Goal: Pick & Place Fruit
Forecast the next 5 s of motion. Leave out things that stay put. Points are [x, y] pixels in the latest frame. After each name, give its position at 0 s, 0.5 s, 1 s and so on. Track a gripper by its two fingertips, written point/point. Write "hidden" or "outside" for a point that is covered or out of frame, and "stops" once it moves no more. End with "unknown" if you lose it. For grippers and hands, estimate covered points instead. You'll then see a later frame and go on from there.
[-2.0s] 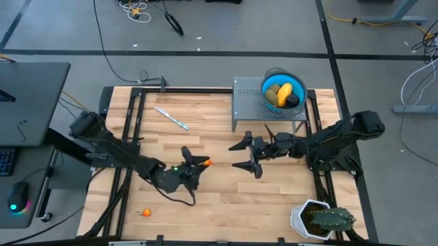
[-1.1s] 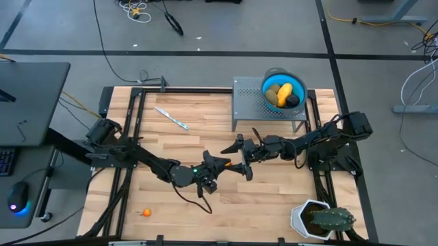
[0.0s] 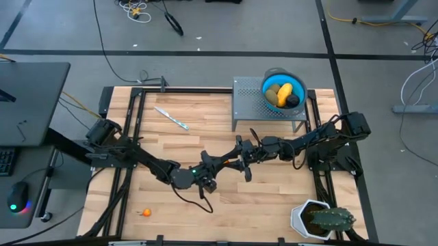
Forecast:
small orange fruit: [226, 162] [236, 134] [256, 108] [274, 90] [274, 83] stops
robot's left gripper: [227, 159]/[227, 163] [219, 154]/[223, 166] [221, 173]/[220, 189] [209, 169]/[209, 185] [193, 175]/[192, 190] [167, 200]/[166, 213] [144, 208]/[145, 221] [148, 202]/[151, 215] [149, 205]/[150, 218] [147, 205]/[149, 218] [145, 205]/[146, 218]
robot's right gripper: [221, 164]/[220, 159] [224, 149]/[223, 143] [256, 105]/[259, 100] [273, 89]/[277, 85] [272, 88]/[280, 82] [261, 115]/[264, 105] [259, 130]/[259, 117] [258, 140]/[257, 127] [257, 149]/[255, 134] [252, 148]/[250, 134] [252, 148]/[250, 134]

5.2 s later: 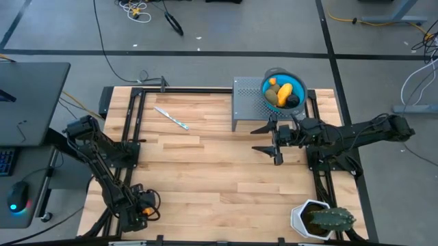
small orange fruit: [146, 213] [146, 213] [146, 213] hidden hidden [222, 147] [224, 142] [225, 139] [224, 144] stops
robot's left gripper: [145, 206]/[146, 217] [144, 207]/[145, 217] [144, 209]/[144, 213] [172, 197]/[171, 202] [212, 161]/[212, 166] [225, 138]/[225, 143] [226, 135]/[227, 140] [226, 136]/[227, 141] [225, 141]/[224, 144] stops
robot's right gripper: [252, 148]/[251, 133] [252, 147]/[251, 133] [252, 147]/[251, 133] [250, 147]/[249, 132] [242, 149]/[241, 134] [236, 147]/[236, 133] [224, 146]/[225, 132] [222, 144]/[223, 130] [222, 145]/[223, 131] [223, 148]/[223, 134] [223, 146]/[223, 137]

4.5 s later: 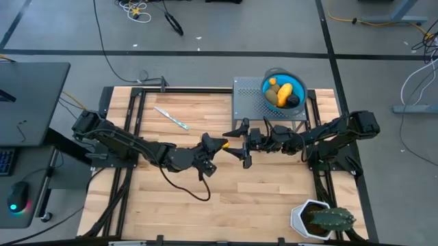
small orange fruit: [225, 144] [225, 143] [226, 139] [238, 123] [266, 98] [281, 86] [283, 90] [281, 94] stops
robot's left gripper: [227, 141]/[226, 144] [227, 141]/[226, 144] [227, 142]/[226, 146] [216, 133]/[218, 143] [209, 146]/[211, 157] [198, 138]/[201, 147] [179, 129]/[184, 134] [171, 123]/[178, 127] [171, 121]/[178, 123] [169, 120]/[177, 120] [173, 119]/[181, 119]
robot's right gripper: [223, 148]/[223, 134] [223, 146]/[223, 137] [222, 144]/[223, 136] [229, 125]/[233, 118] [262, 97]/[268, 91] [276, 87]/[283, 83] [275, 88]/[285, 81] [257, 113]/[261, 102] [254, 124]/[256, 111] stops

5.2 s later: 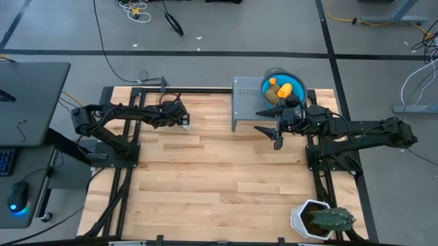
knife with light blue handle: [171, 118] [171, 118] [174, 116] [175, 117] [184, 122] [210, 143] stops
robot's left gripper: [172, 119]/[180, 119] [172, 118]/[179, 118] [173, 122]/[181, 122] [174, 126]/[180, 127] [180, 132]/[184, 132] [196, 136]/[197, 137] [195, 125]/[196, 127] [196, 140]/[197, 141] [196, 137]/[196, 137] [190, 133]/[190, 133] [192, 144]/[192, 145]

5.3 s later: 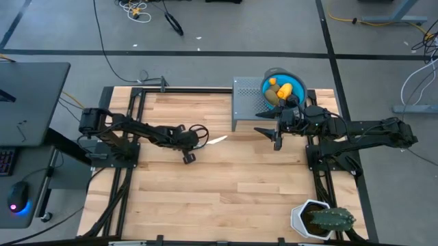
knife with light blue handle: [209, 143] [206, 146] [205, 146] [206, 145] [206, 145] [207, 146] [209, 147] [208, 149] [208, 145] [215, 133] [224, 126]
robot's left gripper: [191, 149]/[191, 149] [197, 149]/[197, 150] [202, 147]/[205, 151] [201, 149]/[206, 154] [200, 150]/[204, 155] [198, 153]/[203, 157] [200, 156]/[201, 158] [200, 159]/[202, 160] [201, 154]/[203, 155] [207, 143]/[209, 145] [205, 132]/[207, 134]
robot's right gripper: [254, 128]/[256, 115] [254, 128]/[256, 115] [254, 128]/[256, 115] [254, 128]/[256, 115] [254, 128]/[256, 115] [254, 128]/[256, 115] [254, 128]/[256, 115] [254, 128]/[256, 115] [254, 128]/[256, 115] [249, 131]/[250, 118] [249, 140]/[247, 126]

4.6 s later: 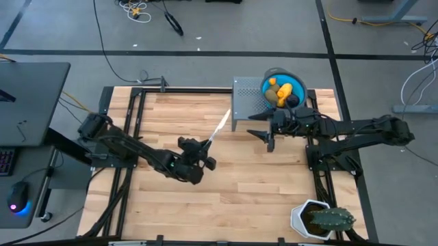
knife with light blue handle: [218, 129] [225, 125] [237, 124] [233, 126] [230, 110] [235, 101] [241, 92] [247, 84] [244, 81] [246, 81] [247, 85]
robot's left gripper: [209, 140]/[210, 142] [210, 135]/[212, 137] [223, 133]/[224, 135] [222, 135]/[222, 138] [221, 127]/[221, 129] [222, 113]/[223, 114] [235, 100]/[238, 100] [244, 96]/[247, 96] [241, 93]/[243, 92] [243, 95]/[245, 95] [243, 98]/[245, 98]
robot's right gripper: [247, 131]/[249, 118] [249, 145]/[246, 130] [249, 150]/[245, 136] [235, 145]/[233, 130] [233, 144]/[232, 129] [243, 139]/[243, 124] [256, 146]/[258, 130] [261, 147]/[265, 132] stops

